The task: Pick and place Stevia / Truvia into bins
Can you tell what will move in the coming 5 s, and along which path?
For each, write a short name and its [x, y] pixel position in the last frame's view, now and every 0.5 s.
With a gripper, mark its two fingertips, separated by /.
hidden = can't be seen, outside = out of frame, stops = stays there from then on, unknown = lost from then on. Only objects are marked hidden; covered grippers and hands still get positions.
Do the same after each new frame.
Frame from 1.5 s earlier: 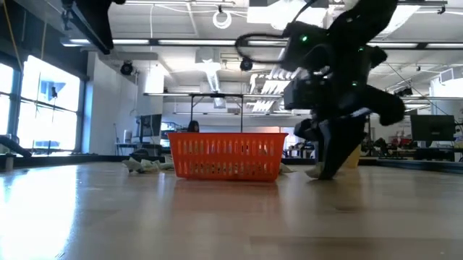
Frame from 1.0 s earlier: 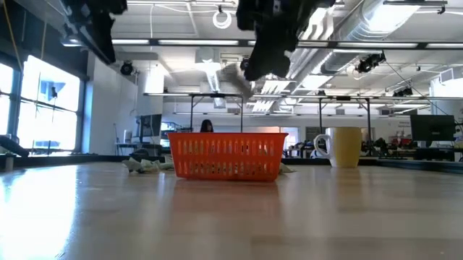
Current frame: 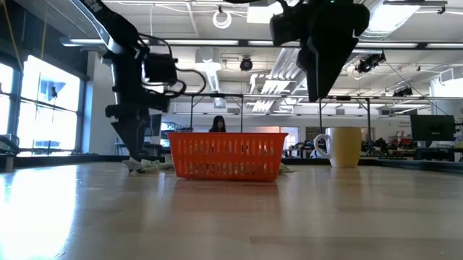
sweetener packet: [136, 162] [162, 116] [189, 69] hidden hidden hidden hidden hidden hidden hidden hidden
sweetener packet: [148, 163] [148, 163] [148, 163] [148, 163] [148, 163] [148, 163] [157, 142] [207, 112] hidden hidden hidden
sweetener packet: [286, 169] [286, 169] [286, 169] [286, 169] [286, 169] [286, 169] [286, 169] [286, 169] [286, 169] [286, 169] [289, 148]
robot's left gripper: [141, 152]/[135, 154] [132, 169]/[130, 170] [195, 71]/[195, 71] [205, 102]/[210, 93] [155, 117]/[165, 116] [142, 161]/[150, 161] [153, 155]/[154, 155] [208, 97]/[208, 97] [177, 108]/[183, 97] [146, 60]/[149, 53] [133, 60]/[135, 57]
robot's right gripper: [321, 96]/[312, 102] [326, 92]/[316, 93] [378, 91]/[369, 97] [358, 98]/[349, 100] [333, 106]/[330, 106] [315, 103]/[321, 105] [320, 101]/[325, 104] [337, 99]/[335, 103] [310, 135]/[294, 129] [297, 170]/[284, 167] [309, 172]/[308, 172]

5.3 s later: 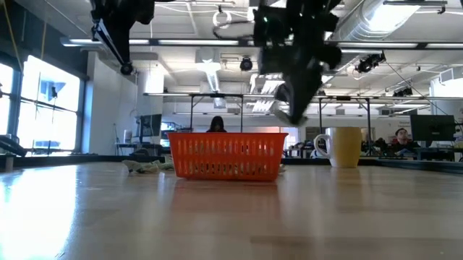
orange plastic basket: [227, 155] [227, 155] [220, 155] [214, 155] stops
sweetener packet: [278, 168] [278, 168] [278, 168] [278, 168] [278, 168] [279, 168] [282, 168] [284, 168] [284, 168] [285, 167] [288, 167]
robot's left gripper: [126, 65]/[128, 62] [104, 105]/[106, 103] [110, 110]/[112, 108] [113, 109]/[115, 107] [111, 109]/[114, 108] [114, 110]/[117, 109] [114, 110]/[116, 109] [130, 114]/[132, 112] [119, 118]/[123, 116] stops
robot's right gripper: [293, 123]/[292, 124] [256, 107]/[253, 113] [259, 136]/[261, 139] [254, 139]/[250, 141] [275, 142]/[275, 142] [264, 158]/[272, 158] [275, 156]/[275, 156] [237, 91]/[236, 92] [268, 116]/[270, 118] [274, 158]/[279, 156] [285, 176]/[289, 172]

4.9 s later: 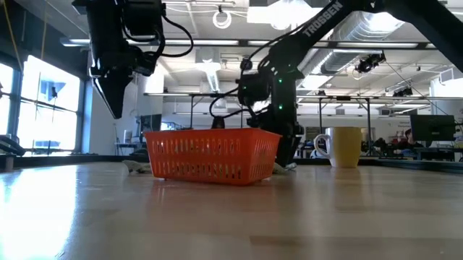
sweetener packet: [288, 167] [291, 168] [292, 169] [292, 169] [289, 158] [284, 137] hidden hidden hidden hidden hidden
sweetener packet: [150, 168] [150, 168] [150, 168] [150, 168] [150, 168] [150, 168] [150, 168] [150, 168] [150, 168] [166, 126] hidden
robot's left gripper: [119, 117]/[120, 117] [119, 117]/[121, 117] [119, 117]/[122, 117] [117, 117]/[121, 117] [119, 117]/[122, 117] [119, 118]/[122, 116] [124, 133]/[126, 132] [145, 139]/[155, 137] [142, 170]/[148, 172] [139, 149]/[139, 149] [186, 119]/[186, 114]
robot's right gripper: [285, 174]/[290, 171] [283, 162]/[283, 162] [278, 121]/[278, 121] [297, 161]/[291, 157] [296, 180]/[295, 178] [269, 121]/[269, 121] [238, 117]/[238, 125] [261, 114]/[265, 123] [264, 117]/[270, 124] [258, 82]/[272, 88] [281, 88]/[285, 93]

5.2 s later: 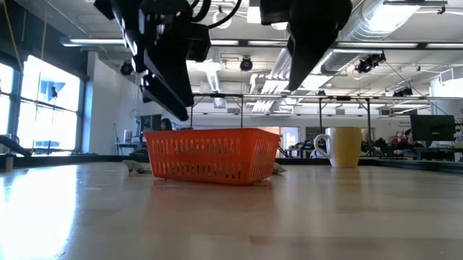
robot's left gripper: [185, 119]/[190, 104] [124, 136]/[123, 137] [137, 152]/[135, 153] [138, 171]/[135, 175] [159, 120]/[160, 120] [188, 117]/[189, 113] [103, 11]/outside outside outside outside outside
robot's right gripper: [292, 86]/[291, 90] [293, 78]/[289, 84] [290, 78]/[288, 82] [299, 75]/[297, 78] [303, 77]/[301, 77] [304, 72]/[304, 75] [303, 27]/[315, 54] outside/[335, 37] outside/[340, 37] outside/[322, 45] [299, 15]/[325, 54]

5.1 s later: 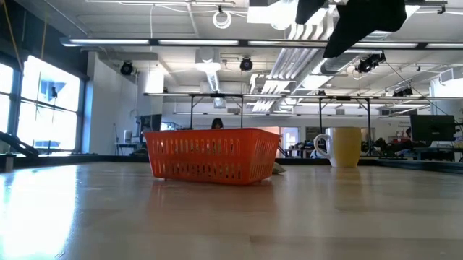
robot's left gripper: outside outside outside [190, 79]/[197, 68] [190, 138]/[193, 136] [184, 163]/[184, 163] [178, 163]/[178, 163] [200, 95]/[199, 94] [174, 129]/[172, 118] [146, 77]/[149, 70] [131, 91]/[135, 84]
robot's right gripper: [302, 20]/[327, 56] [310, 18]/[335, 57] outside/[293, 38] [267, 81]/[284, 92] [280, 100]/[285, 102] [280, 104]/[283, 106] [280, 105]/[284, 107] [293, 103]/[293, 105] [294, 100]/[292, 103] [239, 112]/[242, 115] [244, 162]/[253, 162]

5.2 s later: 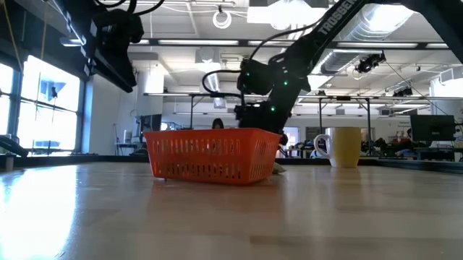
sweetener packet: hidden [273, 158] [255, 100] hidden hidden hidden hidden hidden hidden hidden hidden
robot's left gripper: [132, 91]/[136, 85] [134, 95]/[140, 91] [156, 107]/[161, 101] [161, 141]/[166, 136] [172, 151]/[171, 151] [179, 161]/[179, 161] [182, 92]/[182, 91] [186, 125]/[182, 120] [164, 122]/[159, 118] [183, 161]/[175, 164] [162, 157]/[162, 157]
robot's right gripper: [247, 168]/[254, 168] [260, 157]/[261, 157] [236, 94]/[236, 94] [209, 109]/[212, 126] [234, 93]/[238, 99] [248, 94]/[252, 98] [283, 71]/[288, 73] [297, 89]/[296, 90] [264, 85]/[266, 90] [264, 86]/[270, 92] [267, 85]/[274, 93]

